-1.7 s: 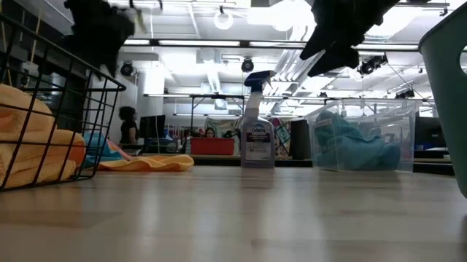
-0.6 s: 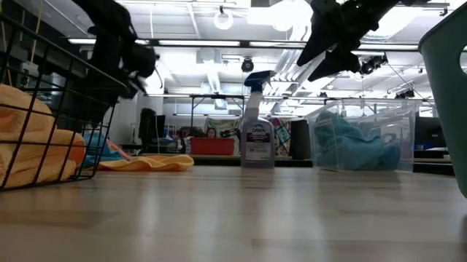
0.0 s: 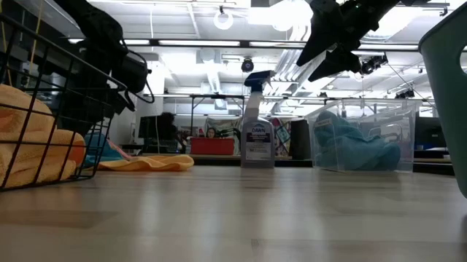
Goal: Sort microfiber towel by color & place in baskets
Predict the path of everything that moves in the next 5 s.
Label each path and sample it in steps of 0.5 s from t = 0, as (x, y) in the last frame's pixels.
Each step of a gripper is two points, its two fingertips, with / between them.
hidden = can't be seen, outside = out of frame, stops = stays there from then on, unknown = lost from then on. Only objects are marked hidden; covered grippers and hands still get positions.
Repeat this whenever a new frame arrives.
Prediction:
blue microfiber towel: (95, 149) (97, 147) (119, 112) (175, 63) (224, 48) (247, 23) (269, 21) (312, 37) (350, 93) (350, 120) (356, 124)
robot's left gripper: (69, 136)/(76, 142) (75, 138)/(81, 143) (96, 104)/(97, 104) (165, 34)/(165, 34) (218, 38)/(218, 38) outside outside (167, 31)/(170, 24) (178, 17)/(181, 1) (179, 4)/outside (178, 9)/outside
robot's right gripper: (297, 66)/(308, 81) (297, 66)/(309, 81) (290, 42)/(300, 60) outside/(286, 2) (242, 4)/(250, 19) outside/(244, 10) (240, 2)/(241, 4) (305, 32)/(305, 32) (345, 90)/(345, 90) (345, 131)/(346, 131) (336, 116)/(347, 121)

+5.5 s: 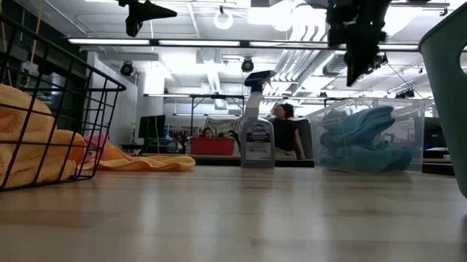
orange microfiber towel: (139, 161) (139, 161) (139, 161) (139, 161) (139, 161) (139, 161) (133, 152) (102, 106) (72, 60) (42, 33) (29, 73)
pink microfiber towel: (101, 151) (101, 151) (101, 151) (101, 151) (101, 151) (101, 151) (101, 151) (104, 153) (107, 154) stops
green plastic basket: (452, 98) (448, 101) (444, 104) stops
robot's left gripper: (177, 14)/outside (177, 14)/outside (177, 14)/outside (178, 18)/(181, 2) (149, 98)/(155, 95) (137, 135)/(143, 136) (138, 164)/(144, 167) (158, 142)/(158, 142) outside outside outside
robot's right gripper: (351, 83)/(349, 86) (345, 131)/(344, 131) (346, 135)/(346, 135) (323, 64)/(323, 64) (306, 6)/(306, 8) (317, 45)/(317, 61) (314, 57)/(317, 73) (310, 56)/(312, 71) (283, 51)/(289, 62) (282, 55)/(289, 65) (284, 57)/(290, 66)

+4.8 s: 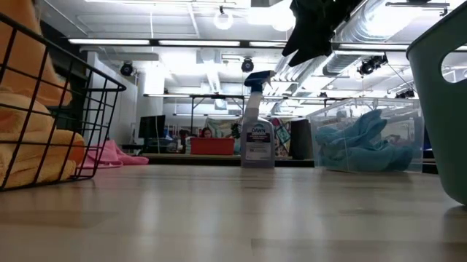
orange microfiber towel: (26, 64) (35, 92) (38, 102) stops
pink microfiber towel: (109, 156) (109, 156) (109, 156) (109, 156) (109, 156) (109, 156) (110, 157) (131, 144) (163, 115) (196, 81) (217, 71)
robot's left gripper: outside outside outside outside (103, 107)/(114, 107) (86, 143)/(100, 146) (87, 158)/(99, 164) (120, 147)/(120, 147) (175, 40)/(175, 40) (196, 28)/(196, 28) (215, 4)/(215, 4)
robot's right gripper: (283, 56)/(290, 66) (284, 58)/(290, 66) (286, 58)/(291, 67) (286, 58)/(291, 67) (285, 58)/(291, 67) (282, 56)/(289, 66) (282, 56)/(290, 66) (286, 55)/(292, 66) (233, 12)/(234, 32) (216, 25)/(217, 33) (215, 41)/(215, 42)

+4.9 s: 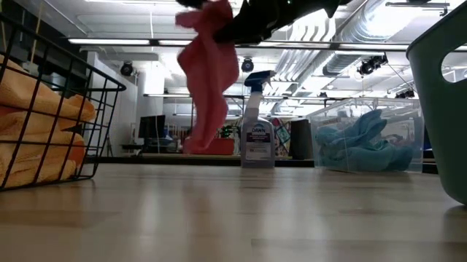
pink microfiber towel: (209, 73) (239, 67) (407, 6) hidden hidden hidden hidden hidden hidden hidden hidden
robot's left gripper: (213, 12)/(213, 12) (184, 31)/(184, 29) (164, 52)/(169, 43) (173, 50)/(177, 41) (174, 28)/(177, 16) (176, 14)/outside (176, 14)/outside (176, 12)/outside (172, 0)/outside (148, 32)/(148, 32) (141, 46)/(141, 46)
robot's right gripper: (214, 40)/(216, 44) (240, 35)/(240, 35) outside outside outside outside outside outside (317, 19)/(318, 31) (326, 18)/(326, 18) (348, 27)/(348, 27)

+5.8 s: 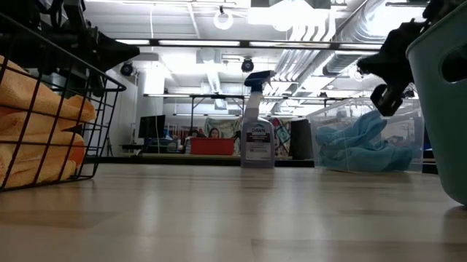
robot's left gripper: (141, 52)/(141, 52) (129, 80)/(129, 80) (125, 68)/(125, 68) (125, 67)/(125, 67) (125, 67)/(125, 67) (120, 62)/(120, 62) stops
robot's right gripper: (357, 65)/(357, 65) (369, 103)/(369, 103) (379, 40)/(379, 40) (379, 46)/(379, 46) (379, 49)/(379, 49) stops

